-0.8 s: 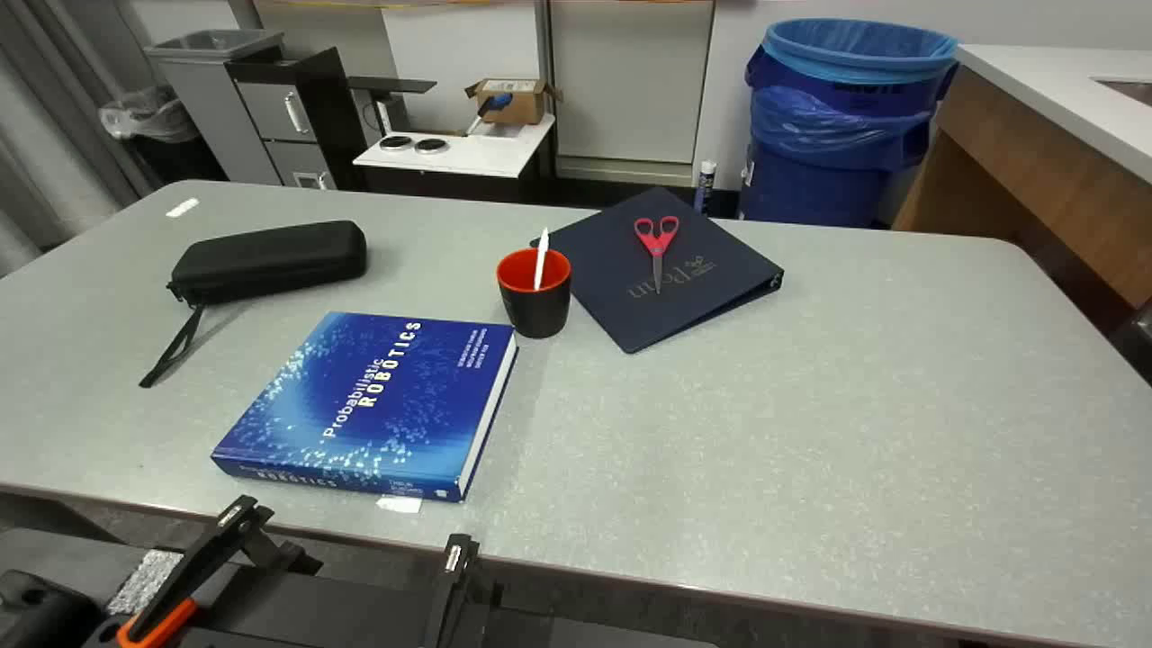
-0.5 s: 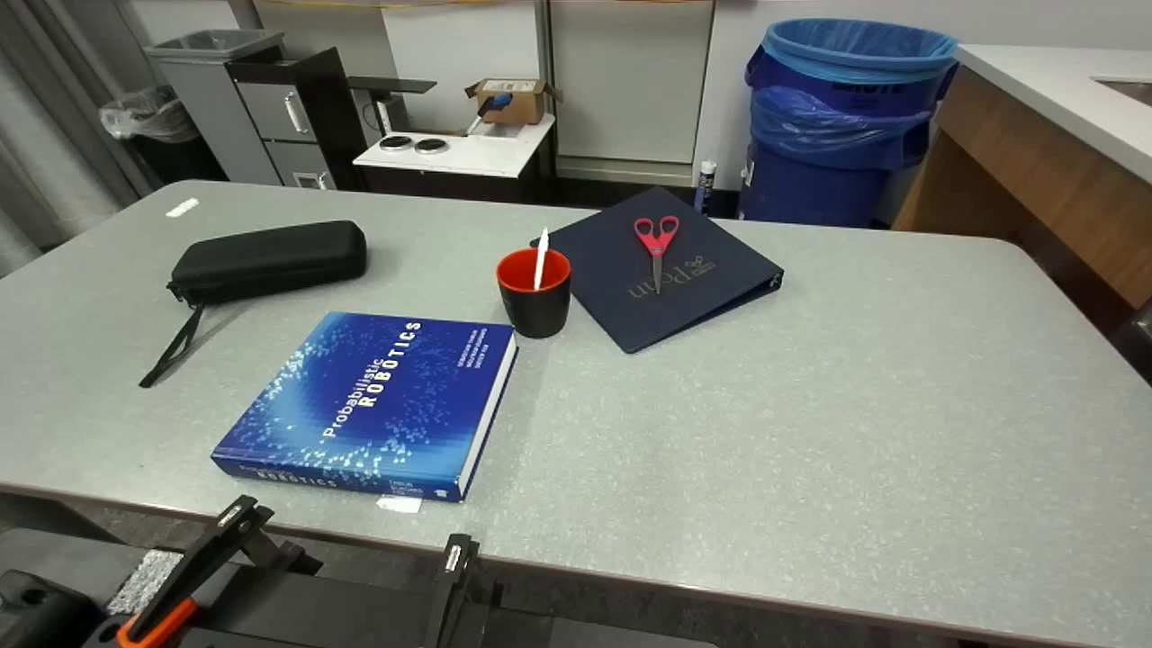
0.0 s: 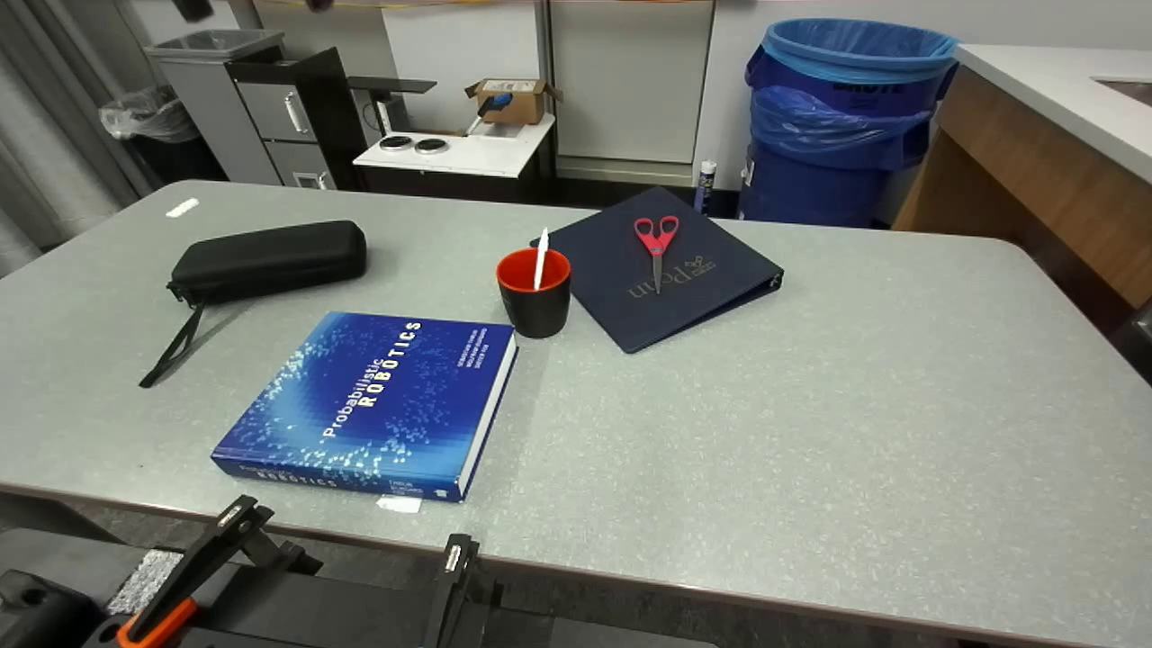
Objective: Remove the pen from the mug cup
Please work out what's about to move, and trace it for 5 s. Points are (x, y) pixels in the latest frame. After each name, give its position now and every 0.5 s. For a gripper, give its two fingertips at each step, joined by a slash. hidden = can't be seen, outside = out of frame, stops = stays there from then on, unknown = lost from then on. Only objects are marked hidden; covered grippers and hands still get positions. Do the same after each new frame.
white pen: (538, 275) (538, 275) (538, 275) (538, 275) (538, 275) (538, 275) (538, 275) (539, 276) (540, 277) (512, 216) (485, 175)
gripper: outside/(206, 12) (457, 137)/(369, 137) (459, 145)/(372, 146) (528, 202)/(456, 201) (566, 232)/(510, 226) (576, 235)/(525, 227) (574, 233)/(522, 226) (565, 243)/(528, 238) (550, 243)/(544, 242) (542, 194)/(537, 194) (468, 107)/(461, 107)

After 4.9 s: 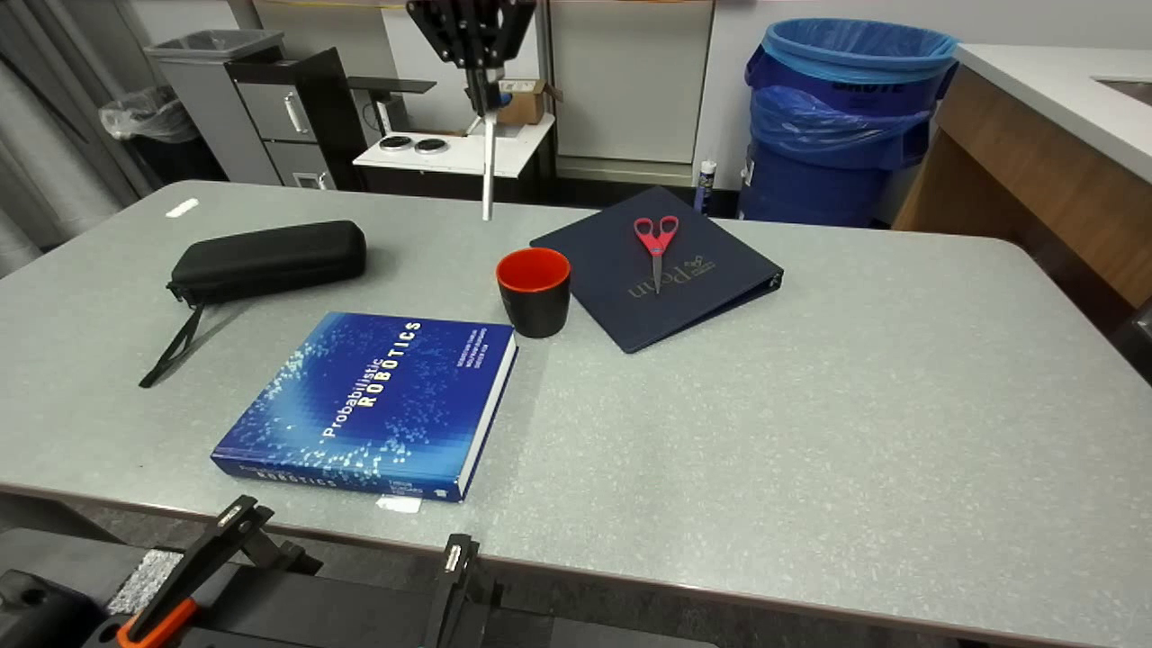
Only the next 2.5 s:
white pen: (488, 164) (479, 204) (469, 245) (461, 283) stops
gripper: (496, 111)/(489, 111) (427, 183)/(421, 182) (447, 237)/(442, 237) (471, 233)/(455, 232) (492, 219)/(446, 218) (498, 214)/(445, 212)

